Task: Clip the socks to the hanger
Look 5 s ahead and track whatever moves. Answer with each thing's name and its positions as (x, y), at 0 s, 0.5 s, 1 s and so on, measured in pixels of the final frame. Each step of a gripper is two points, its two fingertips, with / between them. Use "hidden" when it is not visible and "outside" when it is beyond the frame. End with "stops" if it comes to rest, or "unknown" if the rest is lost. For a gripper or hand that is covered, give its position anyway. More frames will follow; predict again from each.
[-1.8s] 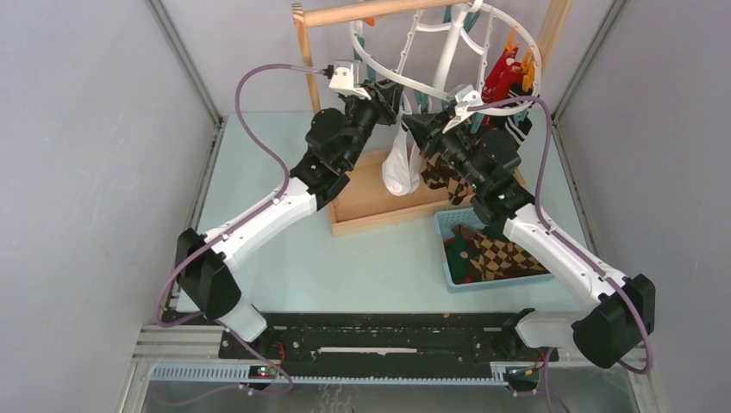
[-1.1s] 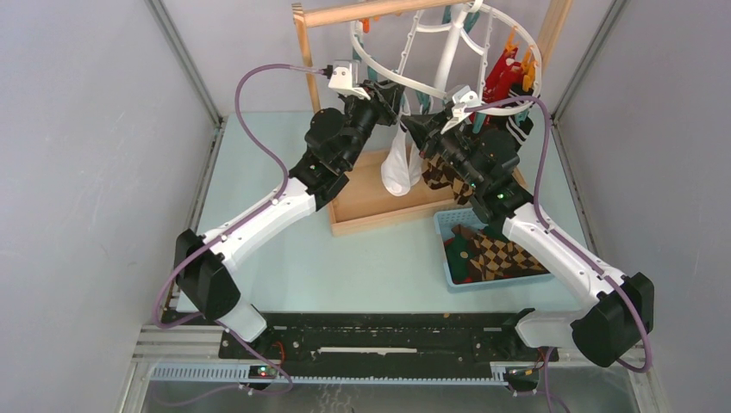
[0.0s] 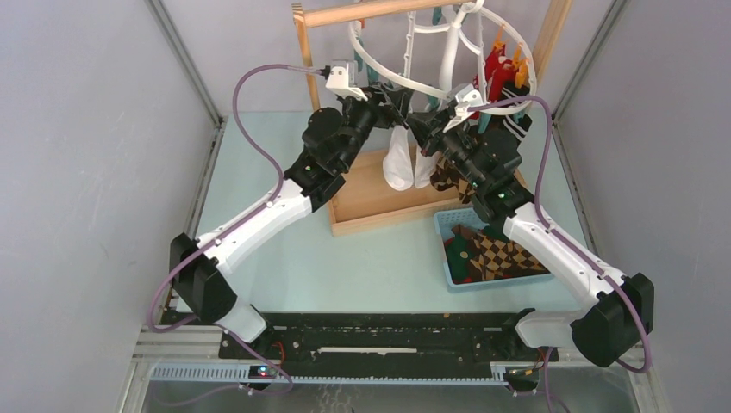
white round clip hanger: (442, 48) (447, 45) (448, 44) (449, 47) (449, 52) (450, 58) stops
white sock with black stripes: (399, 154) (425, 161) (429, 164) (452, 162) (475, 158) (498, 151) (516, 143) (519, 142) (511, 146) (495, 155) (493, 156)
second white striped sock: (424, 152) (432, 155) (436, 154) (451, 154) (472, 153) (490, 150) (503, 143) (505, 141) (502, 143) (493, 146) (490, 145)
dark brown argyle sock: (455, 165) (466, 164) (469, 159) (483, 154) (493, 144) (498, 133) (496, 124) (497, 123) (503, 122) (513, 120) (513, 122)
red patterned sock: (490, 75) (487, 66) (479, 64) (470, 62) (447, 62) (426, 60) (410, 56) (408, 59) (407, 63) (410, 65) (418, 63)
red patterned sock: (501, 86) (503, 74) (500, 68) (492, 62) (470, 62) (449, 62) (428, 58) (427, 62) (426, 65) (430, 67) (438, 65)
black sock: (513, 107) (517, 98) (515, 91) (506, 85) (483, 83) (463, 81) (443, 72) (441, 74) (442, 77) (445, 78) (452, 78)
black sock with white stripes: (513, 135) (521, 129) (515, 128) (513, 122) (510, 104) (500, 92) (487, 83) (485, 83) (485, 84) (488, 86) (494, 88)
robot's left gripper: (389, 86)/(413, 87) (383, 97)/(409, 105) (372, 145)/(394, 160) (360, 164)/(382, 181) (359, 163)/(381, 180) (360, 167)/(382, 184) (361, 166)/(383, 184) (365, 167)/(387, 185) (368, 169)/(389, 187) stops
robot's right gripper: (407, 112)/(407, 112) (423, 111)/(423, 111) (441, 121)/(441, 121) (466, 126)/(466, 126) (494, 121)/(494, 121) (522, 108)/(522, 108) (541, 100)/(541, 100) (547, 96)/(547, 96) (539, 103)/(544, 102) (532, 120)/(545, 114) (528, 150)/(541, 142)

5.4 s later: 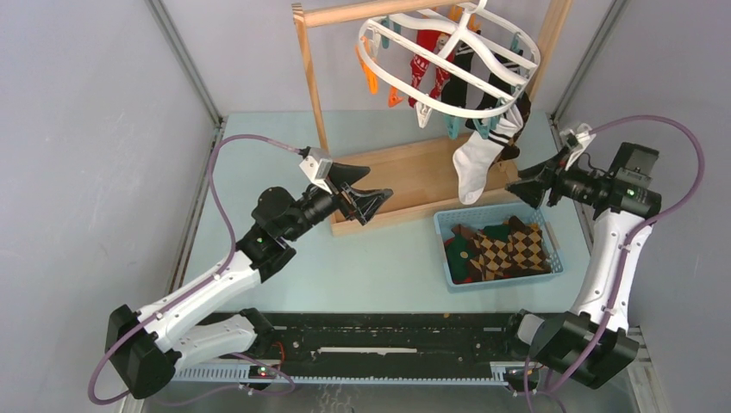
robot's left gripper: (370, 169)/(391, 189) (364, 173)/(385, 193) (358, 174)/(380, 193) (354, 175)/(376, 193) (355, 175)/(377, 194) (369, 180)/(385, 204) (404, 204)/(414, 239) (424, 205)/(434, 236) (428, 218)/(428, 218) (408, 218)/(408, 218) (403, 228)/(403, 228)
robot's right gripper: (506, 185)/(518, 173) (474, 236)/(482, 221) (482, 248)/(490, 241) (488, 239)/(489, 239) (493, 222)/(493, 222) (490, 212)/(490, 212) (472, 211)/(472, 211) (462, 209)/(462, 209) (460, 217)/(460, 217) (447, 250)/(451, 217) (426, 246)/(433, 213)

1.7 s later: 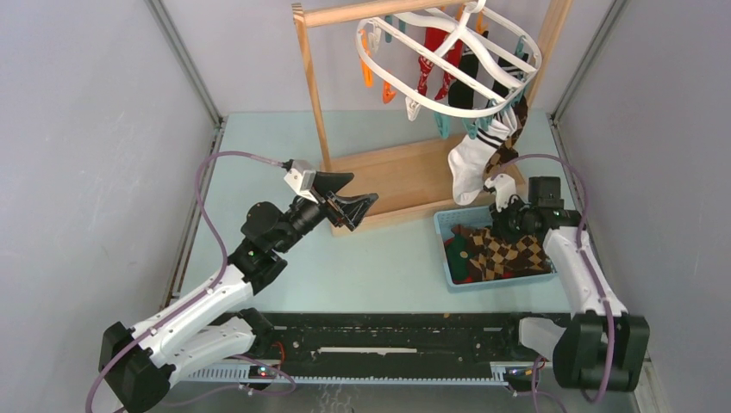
robot's left gripper: (354, 175)/(376, 193) (360, 177)/(380, 197) (383, 188)/(396, 218) (416, 208)/(426, 244) (431, 209)/(436, 222) (419, 218)/(419, 218) (409, 224)/(409, 224) (400, 229)/(400, 229) (403, 232)/(403, 232) (404, 233)/(404, 233) (385, 215)/(395, 228)
robot's right gripper: (491, 233)/(491, 233) (493, 216)/(493, 216) (486, 211)/(486, 211) (465, 210)/(465, 210) (462, 211)/(462, 211) (455, 231)/(459, 216) (438, 254)/(441, 219) (420, 243)/(429, 214) (407, 243)/(414, 216) (407, 228)/(408, 223) (414, 233)/(414, 233)

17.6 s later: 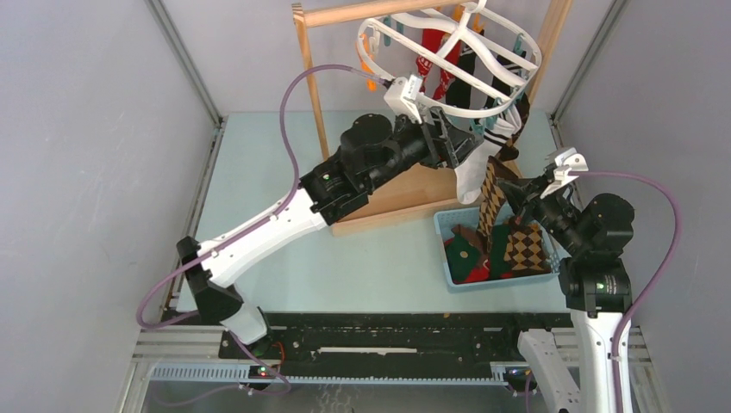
robot's left gripper: (458, 134)/(482, 137) (462, 137)/(486, 138) (463, 131)/(486, 131) (465, 127)/(489, 126) (467, 120)/(492, 118) (468, 119)/(492, 116) (466, 123)/(493, 121) (464, 121)/(492, 119) (471, 116)/(488, 115) (473, 117)/(484, 116) (461, 108)/(479, 105)

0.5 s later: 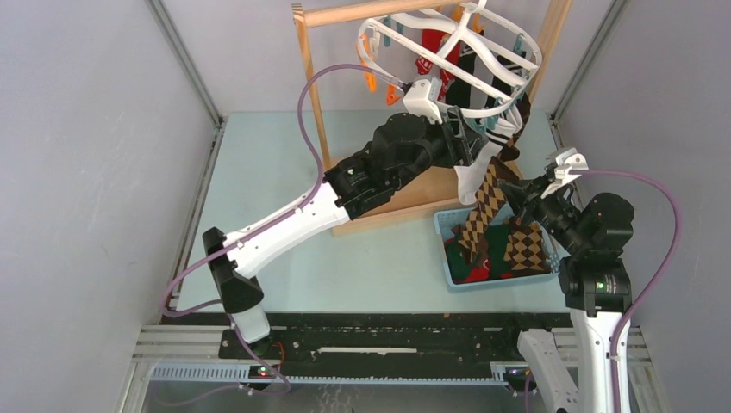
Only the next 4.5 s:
robot's left gripper: (462, 137)/(486, 138) (463, 131)/(486, 131) (465, 127)/(489, 126) (467, 120)/(492, 118) (468, 119)/(492, 116) (466, 123)/(493, 121) (464, 121)/(492, 119) (471, 116)/(488, 115) (473, 117)/(484, 116) (461, 108)/(479, 105)

